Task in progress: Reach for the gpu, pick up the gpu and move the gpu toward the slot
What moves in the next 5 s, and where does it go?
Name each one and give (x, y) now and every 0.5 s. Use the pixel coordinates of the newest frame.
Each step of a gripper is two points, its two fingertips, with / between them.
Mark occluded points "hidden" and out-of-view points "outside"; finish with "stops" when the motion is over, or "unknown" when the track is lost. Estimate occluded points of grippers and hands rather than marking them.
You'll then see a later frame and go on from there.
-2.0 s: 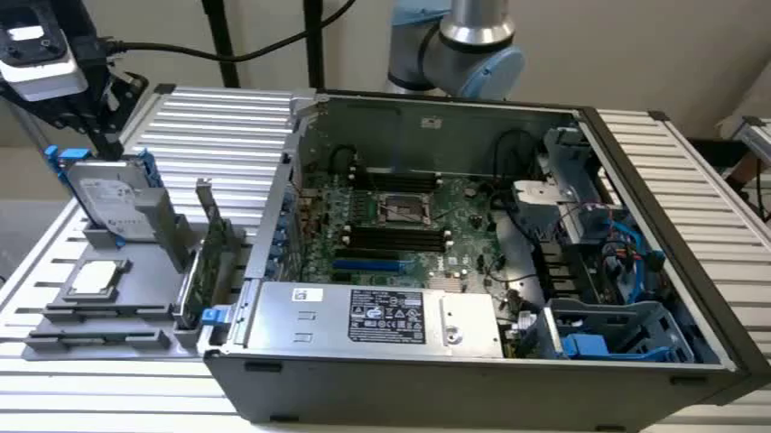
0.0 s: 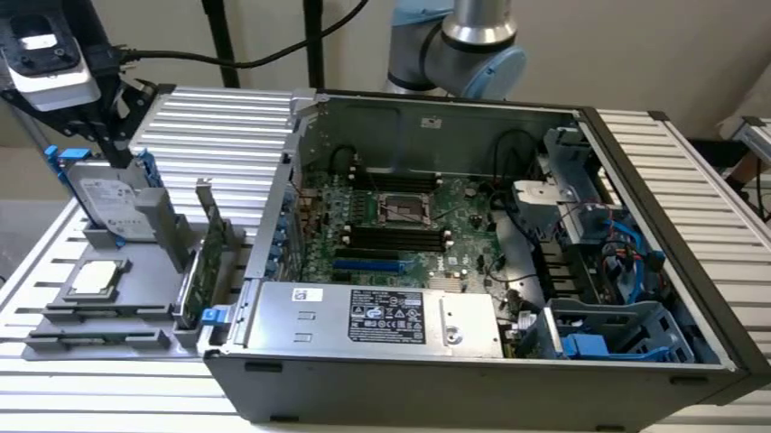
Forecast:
black two-finger gripper: (117, 166)/(125, 165) (126, 178)/(135, 177) (136, 191)/(144, 190) (145, 202)/(154, 201) (155, 206)/(164, 205) (161, 209)/(170, 208) (161, 209)/(170, 208) (161, 209)/(170, 208) (161, 209)/(170, 208) (159, 209)/(172, 208) (146, 208)/(182, 208)

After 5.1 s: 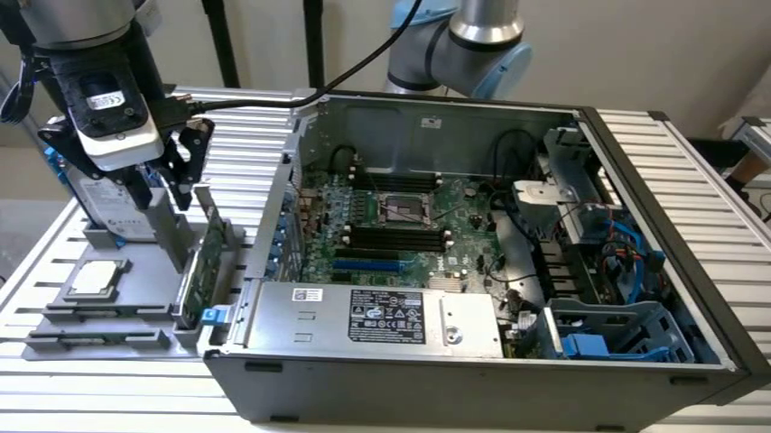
black two-finger gripper: (143, 208)/(184, 208) (144, 211)/(185, 212) (146, 215)/(186, 216) (148, 220)/(188, 220) (152, 225)/(191, 225) (155, 231)/(193, 231) (158, 236)/(197, 236) (162, 241)/(200, 241) (165, 247)/(204, 247) (170, 254)/(207, 254) (175, 262)/(210, 261)

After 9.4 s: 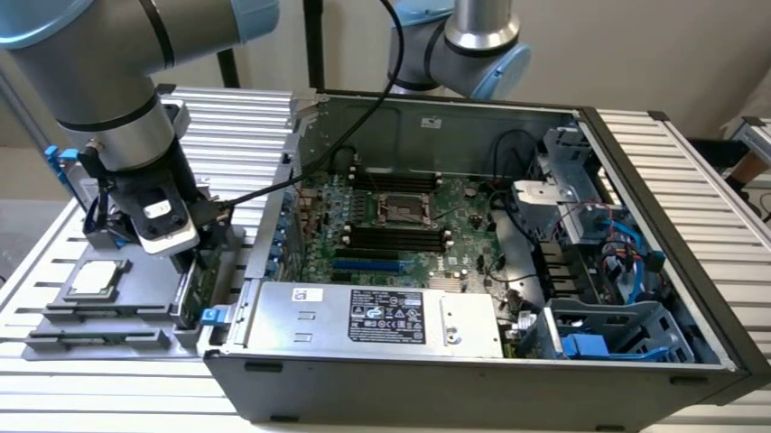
green graphics card: (201, 266) (201, 266) (200, 266) (199, 266) (196, 265) (193, 262) (190, 258) (186, 250) (181, 241) (179, 231) (183, 220)
black two-finger gripper: (189, 274)/(205, 274) (188, 274)/(204, 274) (187, 274)/(203, 274) (184, 274)/(201, 274) (181, 271)/(198, 271) (179, 266)/(196, 266) (176, 257)/(194, 257) (171, 247)/(190, 247) (166, 234)/(186, 234) (165, 219)/(186, 219) (170, 202)/(190, 202)

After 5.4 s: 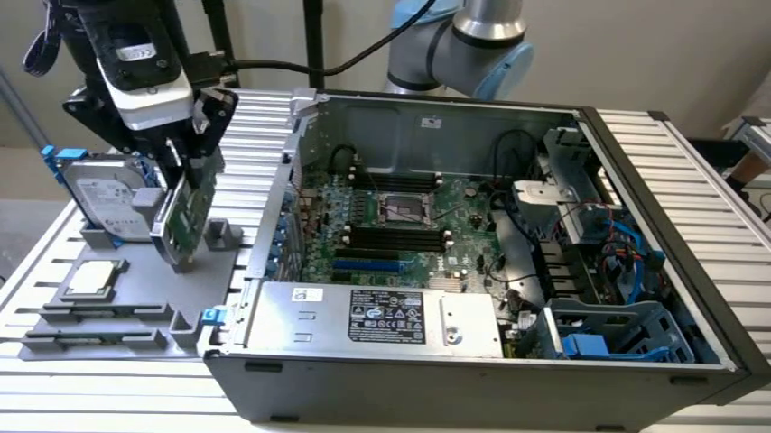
green graphics card: (187, 210) (206, 199) (226, 188) (246, 177) (267, 170) (292, 170) (318, 169) (340, 169) (357, 169) (374, 169) (391, 169)
black two-finger gripper: (175, 188)/(195, 188) (195, 176)/(216, 176) (216, 164)/(237, 164) (236, 152)/(258, 152) (258, 144)/(281, 144) (284, 144)/(306, 144) (309, 144)/(332, 144) (331, 145)/(354, 145) (348, 146)/(370, 146) (365, 148)/(387, 148) (381, 149)/(403, 149)

